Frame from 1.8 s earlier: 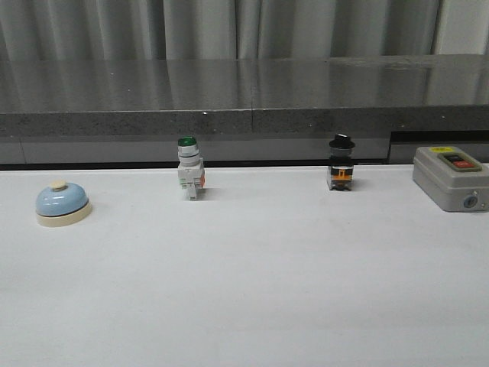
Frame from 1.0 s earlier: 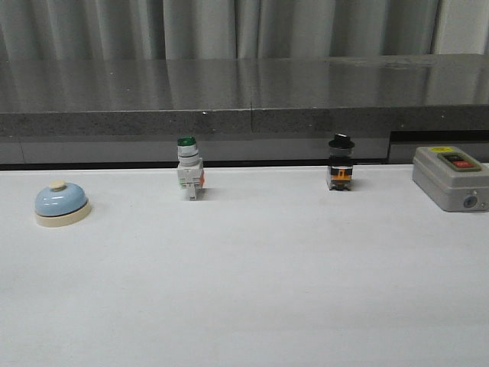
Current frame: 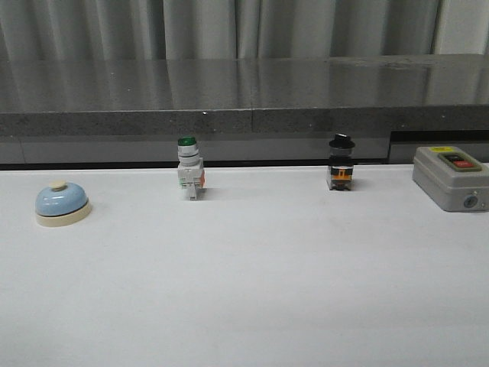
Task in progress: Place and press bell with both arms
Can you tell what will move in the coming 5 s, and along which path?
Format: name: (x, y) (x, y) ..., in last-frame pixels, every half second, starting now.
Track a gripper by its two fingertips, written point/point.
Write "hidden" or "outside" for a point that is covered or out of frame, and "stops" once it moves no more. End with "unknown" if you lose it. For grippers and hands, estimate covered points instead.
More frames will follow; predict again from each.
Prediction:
blue bell with cream base: (63, 204) (63, 204) (63, 204) (63, 204) (63, 204) (63, 204) (63, 204) (118, 186) (188, 163) (249, 160) (259, 207)
left gripper: outside outside outside (0, 115)/(52, 113) (7, 159)/(75, 157) (21, 188)/(84, 188) (36, 209)/(88, 212) (95, 193)/(146, 200) (165, 167)/(217, 178) (226, 161)/(277, 177) (235, 209)/(284, 227)

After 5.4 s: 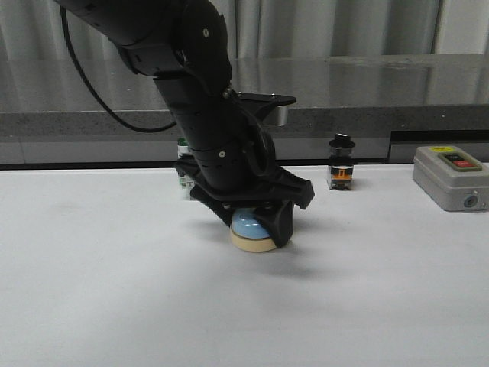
blue bell with cream base: (258, 226) (268, 230) stops
left gripper: (233, 229)/(282, 247) (225, 220)/(295, 242) (114, 117)/(185, 137) (4, 14)/(75, 32) outside outside outside outside outside outside outside

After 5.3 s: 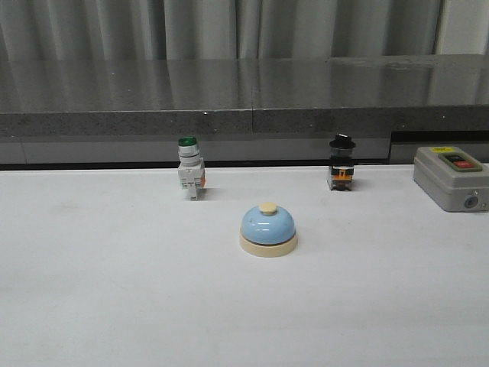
right gripper: outside outside outside outside (467, 111)/(473, 116) (360, 142)/(365, 146) (277, 182)/(283, 185) (264, 203)/(270, 206) (290, 171)/(296, 174) (354, 75)/(359, 79) (467, 28)/(472, 31)

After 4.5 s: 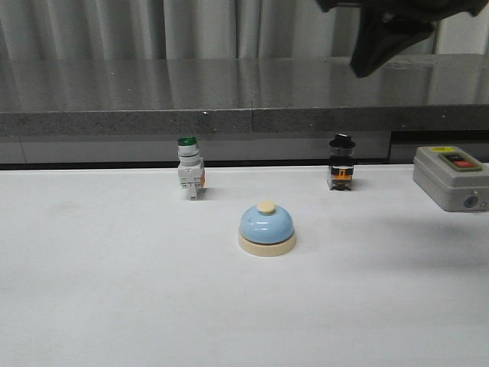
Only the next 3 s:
right gripper: (355, 73)/(361, 77) (467, 28)/(472, 31) outside outside outside outside outside

